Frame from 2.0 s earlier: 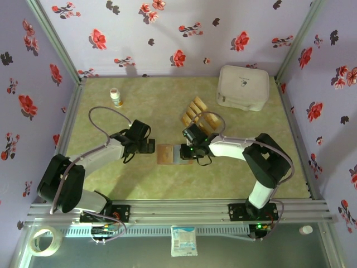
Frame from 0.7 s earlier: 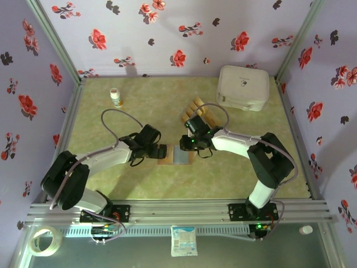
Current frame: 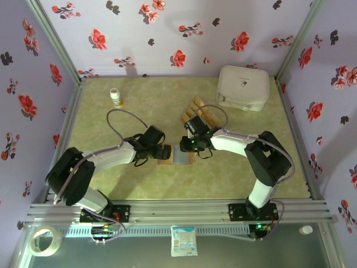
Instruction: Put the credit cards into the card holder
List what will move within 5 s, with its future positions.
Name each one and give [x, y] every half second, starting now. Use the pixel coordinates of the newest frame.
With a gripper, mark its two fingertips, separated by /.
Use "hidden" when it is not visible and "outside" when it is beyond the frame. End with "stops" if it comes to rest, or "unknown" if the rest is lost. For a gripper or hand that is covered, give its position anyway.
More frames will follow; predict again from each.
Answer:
robot's left gripper: [148, 149]/[167, 151] [149, 148]/[168, 150] [152, 150]/[170, 154] [155, 153]/[173, 158] [157, 153]/[174, 159] [156, 153]/[174, 159] [156, 153]/[174, 159] [157, 153]/[174, 159] [148, 138]/[167, 142] [139, 142]/[158, 144] [138, 144]/[158, 146]
robot's right gripper: [183, 148]/[185, 148] [181, 150]/[184, 150] [178, 150]/[181, 150] [178, 150]/[180, 150] [177, 150]/[180, 150] [178, 144]/[184, 144] [180, 148]/[185, 148] [178, 147]/[182, 148] [169, 147]/[174, 148] [160, 149]/[166, 150] [160, 146]/[166, 146]

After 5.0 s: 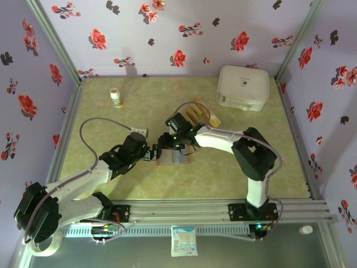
robot's right gripper: [160, 146]/[166, 146] [190, 140]/[196, 140] [198, 149]/[201, 149] [197, 146]/[203, 146] [195, 149]/[197, 149] [198, 150]/[198, 150] [196, 132]/[206, 130] [205, 119]/[223, 116] [204, 126]/[211, 124] [204, 125]/[209, 123] [205, 127]/[208, 126]

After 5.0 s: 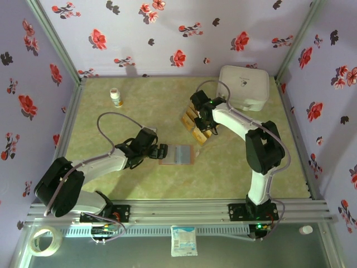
gold credit card: [205, 129] [204, 127] [201, 128] [190, 136] [182, 141] [180, 145] [179, 148] [179, 148] [178, 148] [177, 149] [176, 152]
robot's left gripper: [145, 145]/[163, 148] [144, 145]/[163, 147] [144, 145]/[163, 148] [145, 146]/[163, 150] [147, 148]/[166, 153] [147, 148]/[165, 153] [145, 148]/[163, 153] [143, 149]/[161, 154] stops
robot's right gripper: [205, 127]/[208, 126] [205, 126]/[205, 126] [205, 120]/[205, 120] [194, 138]/[194, 138] [186, 142]/[186, 142] [184, 144]/[184, 144] [184, 148]/[184, 148] [183, 147]/[183, 147] [183, 148]/[183, 148] [181, 149]/[181, 149] [181, 152]/[181, 152]

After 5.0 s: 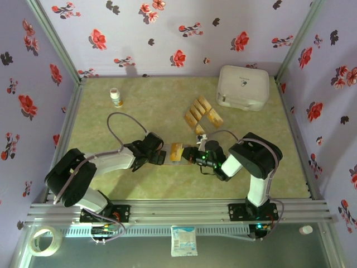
gold credit card: [176, 152] [177, 154] [176, 155] [174, 155] [172, 154] [173, 154] [173, 155] [172, 155] [169, 155] [167, 155] [165, 155]
robot's left gripper: [142, 150]/[161, 155] [142, 150]/[161, 155] [142, 150]/[161, 155] [142, 150]/[161, 155] [142, 150]/[161, 155] [138, 147]/[157, 149] [132, 151]/[152, 152] stops
robot's right gripper: [181, 152]/[181, 152] [182, 154]/[182, 154] [180, 154]/[180, 154] [179, 154]/[179, 154] [174, 152]/[177, 153] [173, 149]/[181, 151] [183, 148]/[185, 148] [182, 152]/[182, 152] [177, 152]/[177, 152] [170, 152]/[170, 152] [168, 153]/[168, 153]

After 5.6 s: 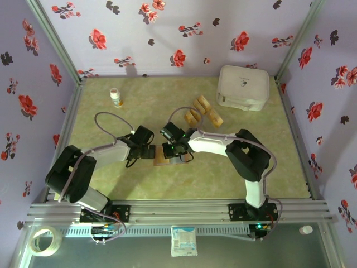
robot's right gripper: [169, 153]/[169, 153] [170, 153]/[170, 153] [179, 149]/[186, 149] [177, 149]/[184, 148] [177, 151]/[186, 151] [172, 149]/[178, 150] [170, 149]/[177, 150] [167, 150]/[174, 151] [164, 150]/[172, 151] [157, 149]/[165, 150] [155, 150]/[163, 151]

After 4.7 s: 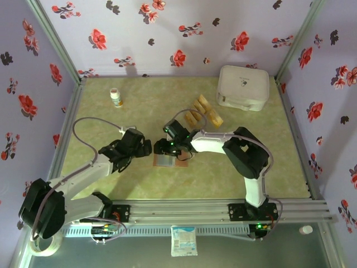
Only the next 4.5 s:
robot's left gripper: [126, 147]/[146, 144] [130, 149]/[149, 148] [137, 148]/[157, 148] [141, 145]/[160, 146] [151, 146]/[169, 150] [149, 150]/[167, 154] [148, 149]/[166, 153] [147, 147]/[166, 151] [141, 142]/[160, 144] [137, 144]/[156, 146]
robot's right gripper: [156, 151]/[164, 153] [162, 144]/[171, 145] [191, 152]/[201, 152] [197, 152]/[197, 152] [202, 152]/[202, 152] [202, 153]/[202, 153] [203, 152]/[203, 152] [198, 142]/[207, 143] [199, 130]/[206, 129] [201, 131]/[207, 130]

